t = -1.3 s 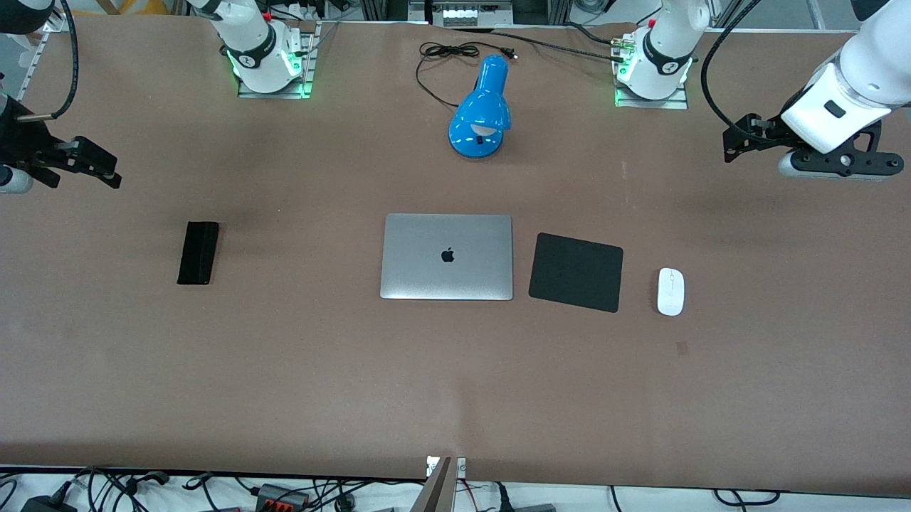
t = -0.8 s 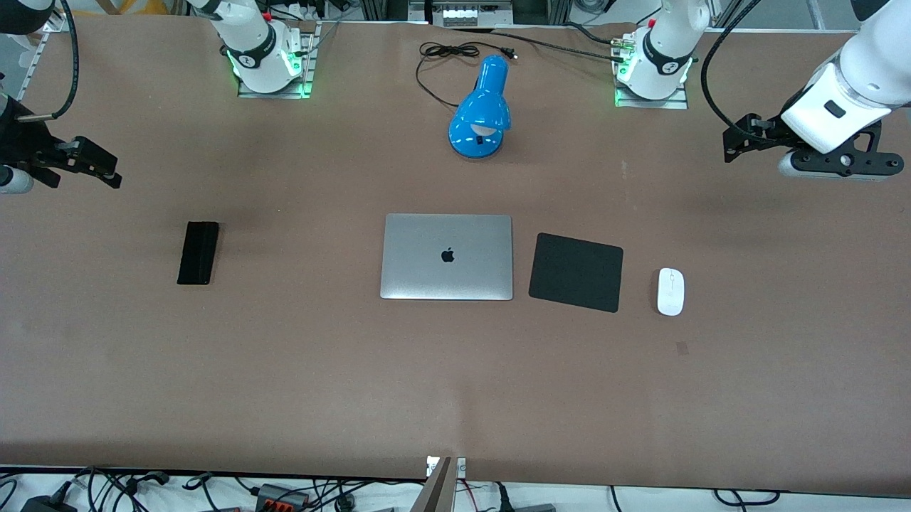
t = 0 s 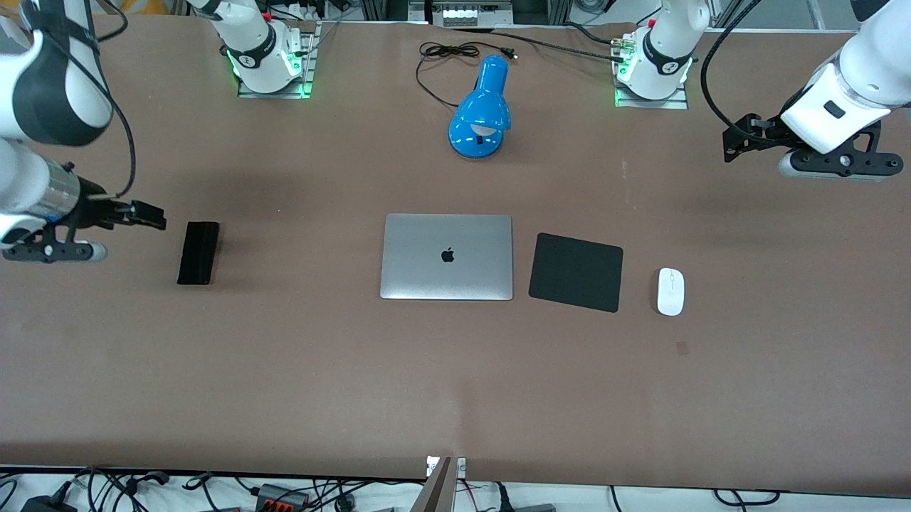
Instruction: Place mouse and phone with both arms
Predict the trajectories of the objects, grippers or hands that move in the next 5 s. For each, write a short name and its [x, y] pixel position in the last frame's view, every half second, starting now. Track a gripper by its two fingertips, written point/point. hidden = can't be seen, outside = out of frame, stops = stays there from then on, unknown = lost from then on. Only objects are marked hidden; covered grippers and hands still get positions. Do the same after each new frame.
black phone: [198, 253] [198, 253] [198, 253] [198, 253] [198, 253] [198, 253] [199, 253] [209, 256] [262, 260] [317, 260] [338, 259]
white computer mouse: [670, 292] [670, 292] [670, 292] [670, 292] [670, 292] [670, 292] [670, 292] [670, 292] [641, 281] [602, 274] [587, 276]
robot's left gripper: [727, 158]/[783, 161] [709, 197]/[760, 201] [668, 271]/[708, 274] [653, 283]/[691, 287] [648, 284]/[685, 289] [650, 290]/[687, 295] [650, 290]/[687, 296] [653, 291]/[681, 296] [638, 286]/[662, 290] [579, 270]/[603, 274] [572, 274]/[596, 279]
robot's right gripper: [116, 226]/[162, 226] [143, 251]/[184, 253] [165, 263]/[202, 266] [170, 261]/[206, 264] [181, 254]/[215, 258] [185, 249]/[219, 253] [188, 248]/[216, 251] [196, 250]/[225, 250] [249, 260]/[280, 255] [310, 260]/[340, 259] [329, 256]/[358, 255]

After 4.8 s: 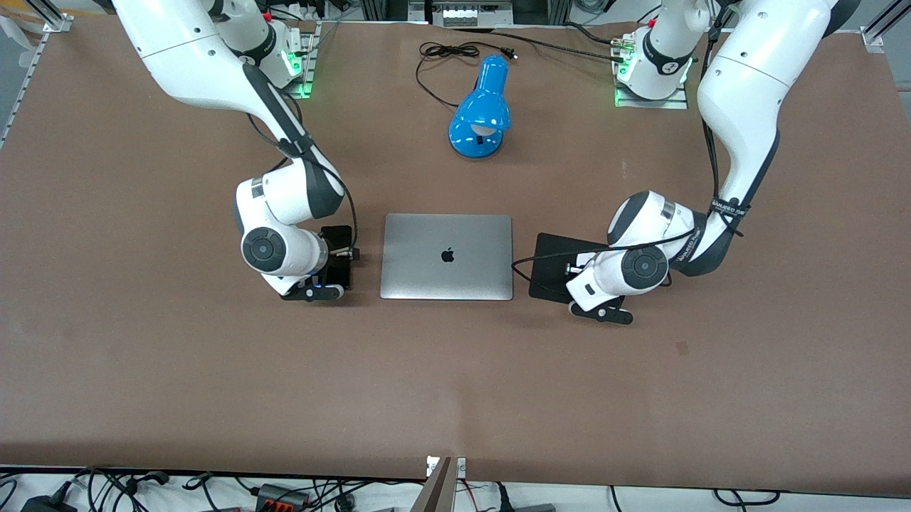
robot's left gripper: [572, 274]/[596, 278] [575, 272]/[605, 277] [636, 256]/[680, 260] [708, 262]/[751, 267] [759, 224]/[809, 227] [763, 177]/[818, 176] [752, 174]/[809, 174] stops
robot's right gripper: [323, 256]/[353, 256] [333, 256]/[362, 256] [339, 259]/[368, 258] [326, 266]/[363, 266] [236, 268]/[279, 274] [115, 257]/[167, 263] [29, 242]/[89, 244] [30, 239]/[90, 238] [47, 199]/[105, 199] [49, 191]/[105, 191] [47, 190]/[104, 190]

